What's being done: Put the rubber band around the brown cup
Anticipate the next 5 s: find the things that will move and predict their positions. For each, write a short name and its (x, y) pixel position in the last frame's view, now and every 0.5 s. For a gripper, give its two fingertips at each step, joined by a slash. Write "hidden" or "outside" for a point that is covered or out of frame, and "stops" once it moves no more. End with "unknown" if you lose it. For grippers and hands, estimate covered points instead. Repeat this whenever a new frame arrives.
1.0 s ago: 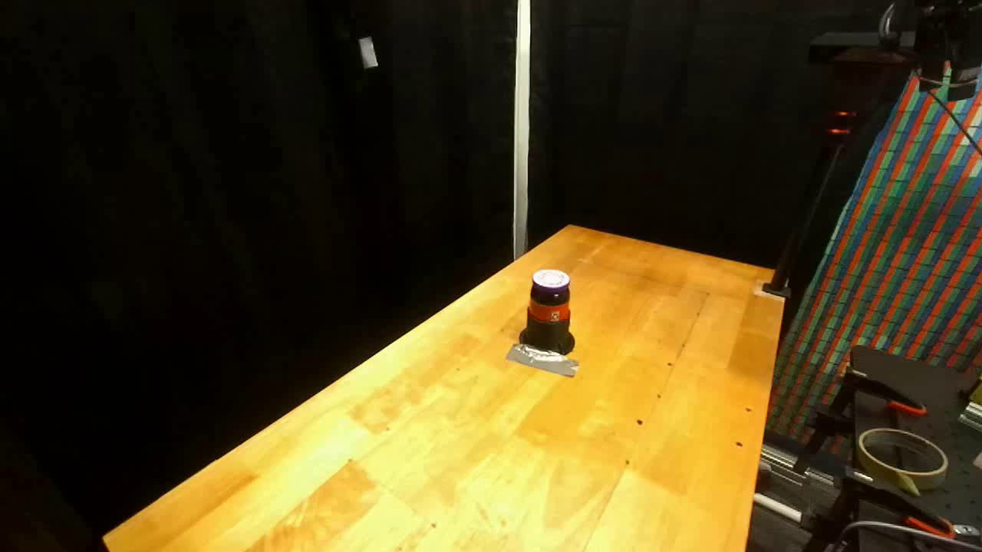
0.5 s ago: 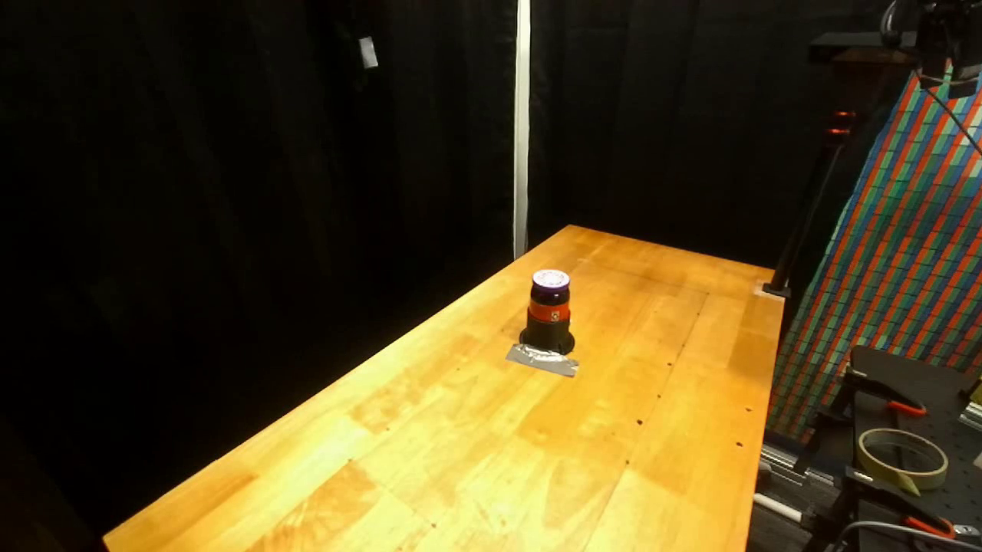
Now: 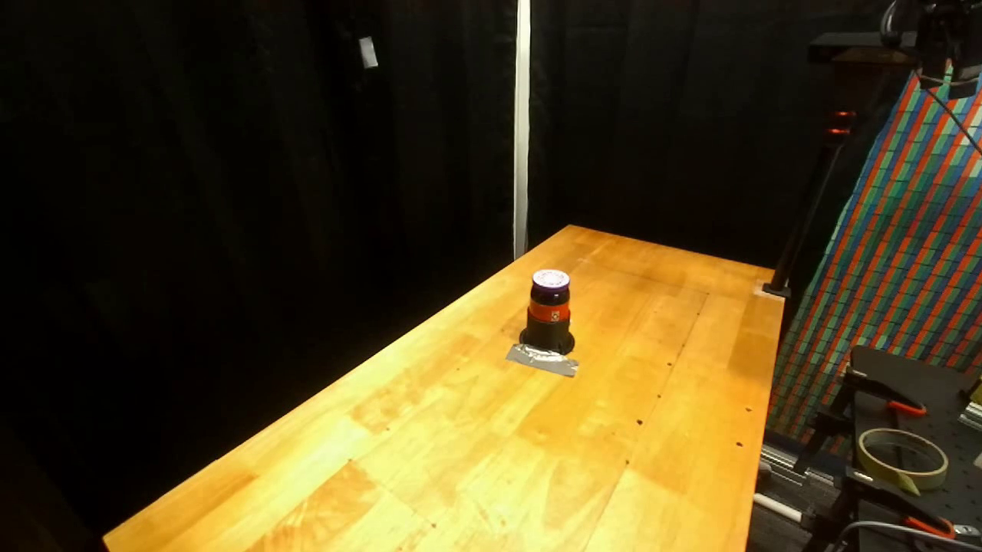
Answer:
thin white rubber band: (947, 81) (874, 78) (745, 110) (615, 172) (560, 222) (550, 243) (541, 265) (542, 277) (555, 280) (559, 288) (564, 291)
gripper: (932, 84)/(961, 95) (856, 76)/(887, 87) (740, 110)/(760, 123) (616, 170)/(608, 191) (570, 213)/(554, 238) (553, 240)/(533, 263) (550, 265)/(529, 285) (554, 276)/(533, 297) (573, 276)/(554, 295) (573, 286)/(554, 306) (580, 291)/(570, 306)

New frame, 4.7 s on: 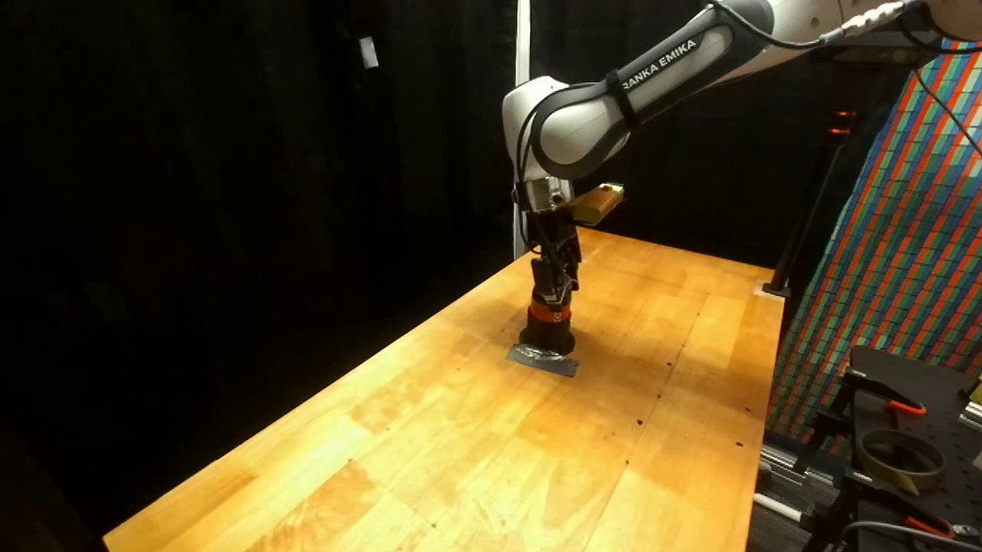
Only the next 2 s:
thin white rubber band: (558, 293) (569, 289) (574, 287) (570, 285) (577, 281)
gripper: (574, 289)/(557, 310) (585, 293)/(579, 302) (579, 300)/(578, 302) (573, 289)/(571, 292) (576, 286)/(575, 288)

